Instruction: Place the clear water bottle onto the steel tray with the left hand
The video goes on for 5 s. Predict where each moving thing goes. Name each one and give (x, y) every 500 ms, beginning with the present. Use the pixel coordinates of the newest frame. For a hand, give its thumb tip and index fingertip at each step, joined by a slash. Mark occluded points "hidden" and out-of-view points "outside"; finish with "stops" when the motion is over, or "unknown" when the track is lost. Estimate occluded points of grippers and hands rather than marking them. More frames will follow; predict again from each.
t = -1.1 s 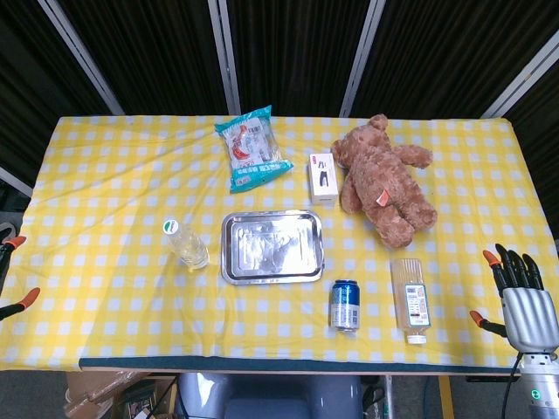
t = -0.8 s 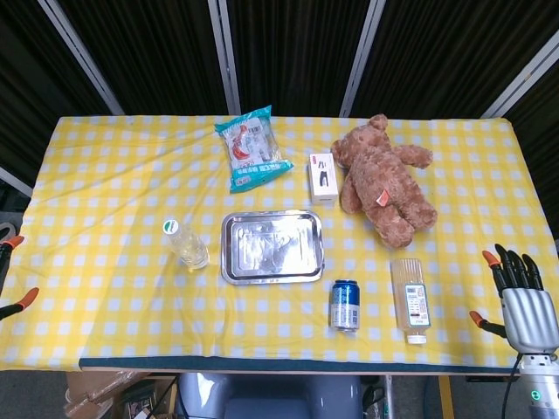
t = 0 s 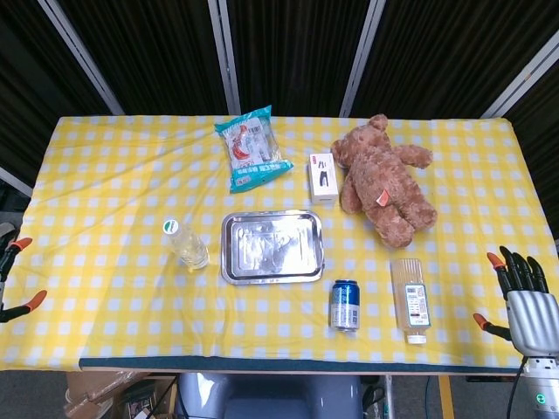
clear water bottle with green cap label: (187, 246) (187, 246) (187, 246) (188, 246) (186, 244) (190, 236) (190, 225) (179, 222) (186, 225) (155, 220) (190, 233)
left robot hand: (45, 292)/(31, 239) (119, 285)/(111, 233) (169, 273)/(162, 225) (194, 260)/(188, 223) (200, 249)/(197, 224) (205, 242)/(203, 219) (209, 235)/(207, 208) (198, 229)/(194, 205) (204, 232)/(202, 207) (176, 228)/(173, 201) (206, 240)/(204, 217)

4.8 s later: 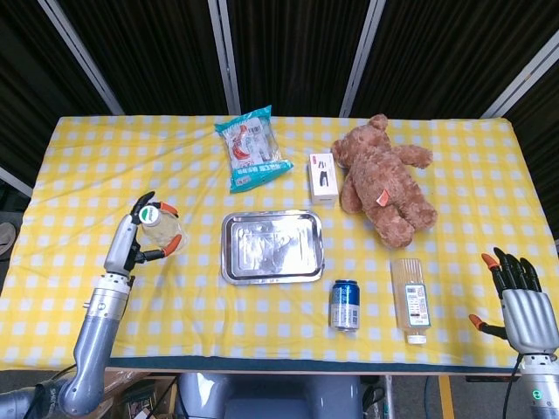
clear water bottle with green cap label: (163, 230) (230, 239) (215, 235) (137, 223) (182, 230) (246, 241) (258, 239) (264, 239) (261, 242) stops
left robot hand: (181, 235)/(177, 214) (245, 247)/(244, 223) (231, 243)/(228, 217) (155, 227)/(151, 206) (198, 236)/(196, 214) (261, 246)/(260, 222) (273, 244)/(270, 221) (278, 243)/(274, 220) (273, 249)/(270, 219) (248, 260)/(242, 205) (194, 262)/(190, 210)

